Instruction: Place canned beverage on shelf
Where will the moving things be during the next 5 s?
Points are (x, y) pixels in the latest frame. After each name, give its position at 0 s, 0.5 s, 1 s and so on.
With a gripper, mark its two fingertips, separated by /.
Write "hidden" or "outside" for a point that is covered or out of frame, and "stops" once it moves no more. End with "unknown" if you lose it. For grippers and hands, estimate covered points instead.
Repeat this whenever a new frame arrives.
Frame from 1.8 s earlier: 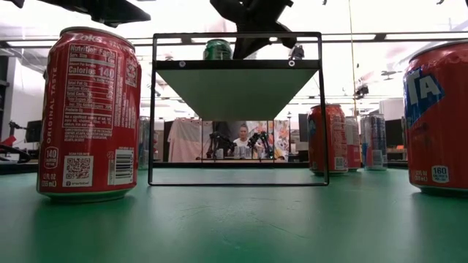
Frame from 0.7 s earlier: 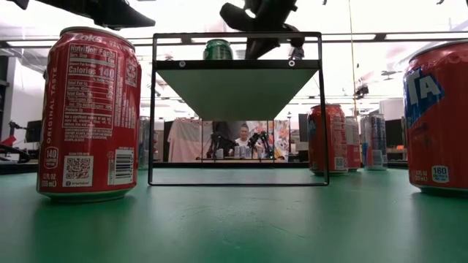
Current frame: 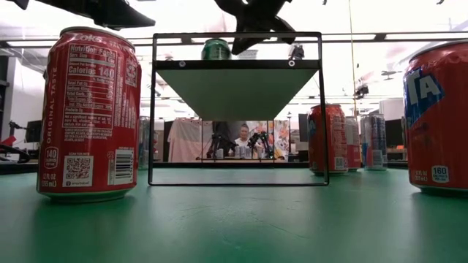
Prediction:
green soda can: (216, 64) (216, 64) (216, 64) (215, 65) (214, 66) (213, 67) (214, 68) (214, 70) (215, 71) stops
robot's right gripper: (235, 55)/(235, 55) (235, 43)/(235, 43) (223, 53)/(223, 53) (223, 58)/(223, 58) (218, 53)/(218, 53) (211, 45)/(211, 45) (212, 48)/(212, 48) (214, 52)/(214, 52) (211, 49)/(211, 49) (216, 56)/(216, 56) (215, 58)/(215, 58)

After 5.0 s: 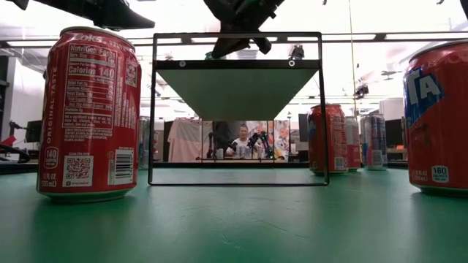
robot's left gripper: (152, 24)/(152, 24) (153, 23)/(153, 23) (152, 25)/(152, 25) (152, 27)/(152, 27) (151, 28)/(151, 28) (151, 29)/(151, 29) (151, 29)/(151, 29) (151, 31)/(151, 31) (150, 34)/(150, 34) (148, 39)/(148, 39) (148, 39)/(148, 39)
robot's right gripper: (215, 58)/(215, 58) (216, 70)/(216, 70) (218, 65)/(218, 65) (223, 71)/(223, 71) (219, 73)/(219, 73) (216, 70)/(216, 70) (218, 71)/(218, 71) (214, 61)/(214, 61) (237, 80)/(237, 80) (232, 82)/(232, 82) (230, 84)/(230, 84)

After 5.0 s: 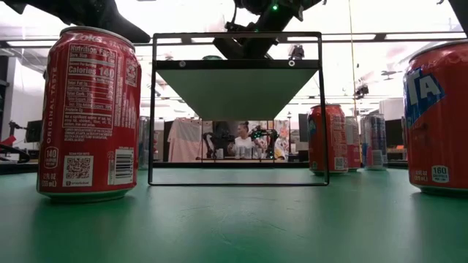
robot's left gripper: (148, 39)/(148, 39) (165, 35)/(165, 35) (182, 58)/(182, 58) (193, 64)/(193, 64) (197, 69)/(197, 69) (197, 68)/(197, 68) (198, 67)/(198, 67) (190, 52)/(190, 52) (166, 23)/(166, 23) (155, 14)/(155, 14) (155, 13)/(155, 13)
robot's right gripper: (230, 84)/(230, 84) (229, 70)/(229, 70) (228, 62)/(228, 62) (229, 62)/(229, 62) (229, 62)/(229, 62) (229, 62)/(229, 62) (229, 62)/(229, 62) (231, 58)/(231, 58) (242, 48)/(242, 48) (262, 42)/(262, 42) (345, 60)/(345, 60)

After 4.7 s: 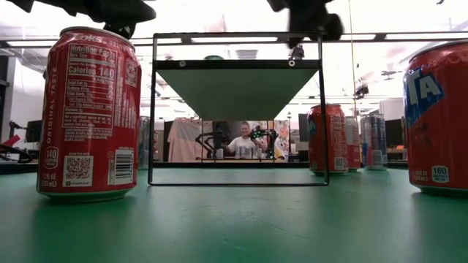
white and pink can: (347, 144) (347, 144) (347, 144) (347, 144) (347, 144) (347, 144) (347, 144) (347, 144) (344, 143) (341, 142) (331, 128)
robot's left gripper: (155, 14)/(155, 14) (157, 1)/(157, 1) outside outside outside stops
robot's right gripper: (291, 47)/(291, 47) (338, 72)/(338, 72) (333, 89)/(333, 89) (335, 92)/(335, 92) (338, 92)/(338, 92) (330, 95)/(349, 92) (325, 100)/(350, 97) (324, 108)/(348, 105) (332, 131)/(356, 126) (329, 138)/(349, 136) (320, 126)/(341, 125)

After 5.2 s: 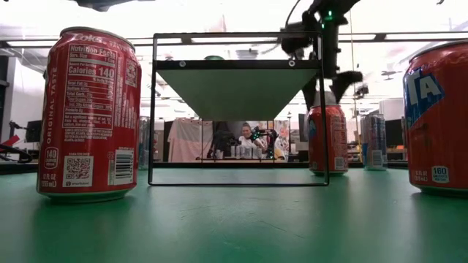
white and pink can: (325, 119) (299, 66) (278, 40) (272, 40) (276, 42) (271, 50) (263, 55) (262, 55) (262, 56) (263, 56) (258, 59)
robot's right gripper: (312, 109)/(332, 110) (291, 51)/(309, 58) (276, 28)/(294, 42) (265, 34)/(283, 49) (271, 35)/(289, 50) (263, 49)/(282, 62) (254, 47)/(277, 63) (242, 46)/(264, 60) outside/(249, 16) (277, 21)/(282, 27) (276, 44)/(276, 44)

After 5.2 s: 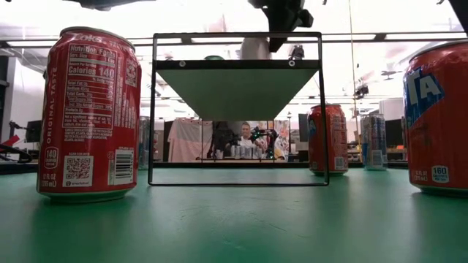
white and pink can: (255, 61) (256, 62) (254, 64) (251, 68) (250, 71) (249, 73) (249, 77) stops
robot's right gripper: (275, 52)/(275, 52) (271, 48)/(271, 48) (254, 51)/(254, 51) (251, 56)/(251, 56) (250, 63)/(250, 63) (259, 68)/(259, 68) (255, 70)/(255, 70) (251, 79)/(251, 79) (249, 80)/(249, 80) (246, 79)/(246, 79) (245, 79)/(245, 79)

